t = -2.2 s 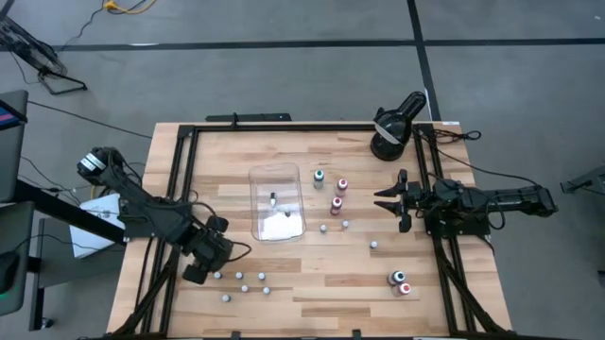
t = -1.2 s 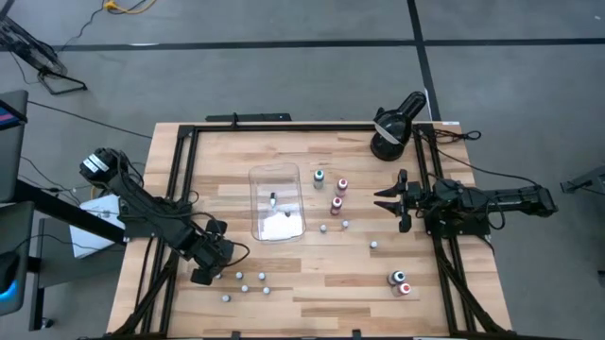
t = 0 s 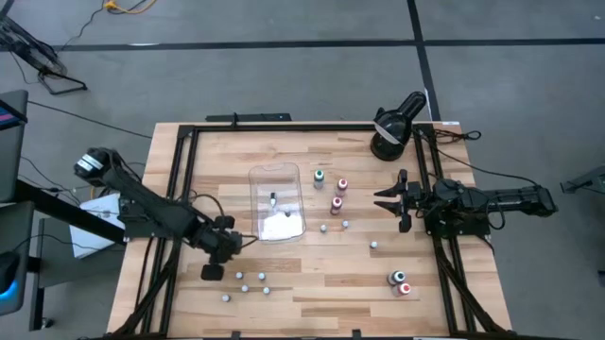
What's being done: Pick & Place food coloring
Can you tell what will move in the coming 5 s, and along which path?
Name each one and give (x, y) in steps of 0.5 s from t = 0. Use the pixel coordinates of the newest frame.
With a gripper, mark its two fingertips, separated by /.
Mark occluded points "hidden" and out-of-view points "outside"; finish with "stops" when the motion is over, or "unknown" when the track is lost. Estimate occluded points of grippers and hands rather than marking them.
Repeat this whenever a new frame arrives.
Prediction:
robot's left gripper: (234, 254)/(233, 257) (252, 228)/(252, 232) (268, 200)/(268, 205) (288, 186)/(289, 190) (295, 189)/(295, 193) (293, 194)/(293, 197) (293, 190)/(293, 197) (296, 193)/(296, 200) (295, 193)/(295, 200) (295, 192)/(295, 198) (274, 198)/(271, 205)

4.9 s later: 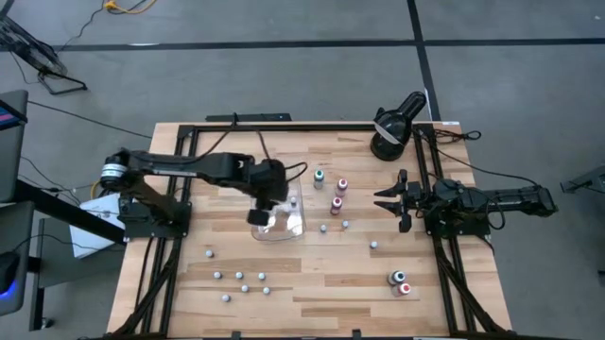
robot's left gripper: (281, 195)/(279, 202) (249, 213)/(243, 219) (223, 230)/(217, 236) (212, 240)/(209, 248) (209, 249)/(207, 257) (210, 249)/(208, 256) (213, 249)/(209, 258) (216, 252)/(212, 260) (213, 253)/(211, 258) (215, 255)/(214, 259) (223, 244)/(223, 248)

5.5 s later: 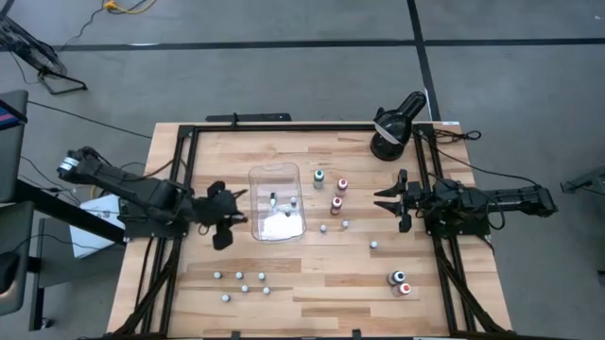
robot's left gripper: (244, 215)/(245, 218) (274, 186)/(275, 190) (289, 191)/(290, 195) (288, 203)/(288, 207) (290, 212)/(289, 216) (289, 214)/(287, 218) (293, 214)/(291, 217) (296, 210)/(295, 214) (294, 210)/(294, 214) (295, 213)/(294, 217) (296, 218)/(295, 222)

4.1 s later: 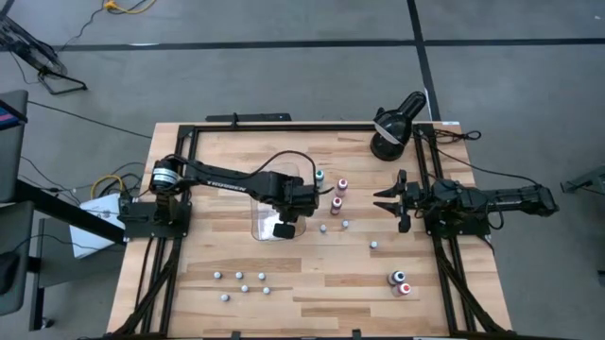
robot's left gripper: (295, 211)/(295, 215) (295, 214)/(294, 218) (296, 218)/(295, 222) (296, 218)/(295, 222) (296, 218)/(295, 222) (296, 218)/(295, 222) (296, 214)/(294, 223) (298, 216)/(296, 225) (289, 218)/(286, 227) (239, 230)/(231, 238) (197, 247)/(187, 252)

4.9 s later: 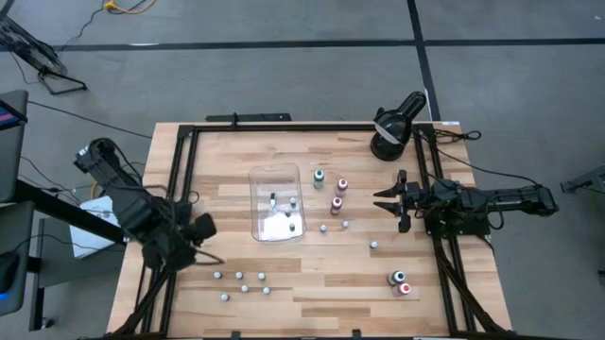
robot's left gripper: (201, 246)/(191, 251) (196, 245)/(187, 251) (200, 255)/(194, 264) (203, 263)/(198, 273) (215, 270)/(211, 279) (222, 274)/(218, 283) (222, 276)/(220, 279) (221, 276)/(219, 280) (223, 265)/(222, 269) (228, 243)/(228, 247) (231, 232)/(231, 236)

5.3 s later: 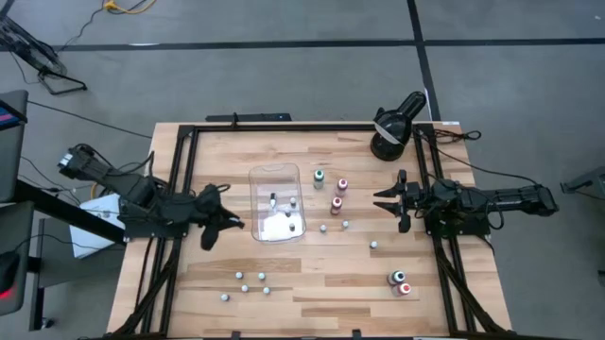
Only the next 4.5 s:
robot's left gripper: (240, 218)/(240, 222) (263, 182)/(265, 184) (271, 163)/(274, 165) (277, 174)/(279, 177) (285, 184)/(286, 188) (284, 186)/(284, 190) (283, 187)/(283, 190) (283, 187)/(283, 191) (287, 192)/(286, 196) (288, 195)/(288, 199)

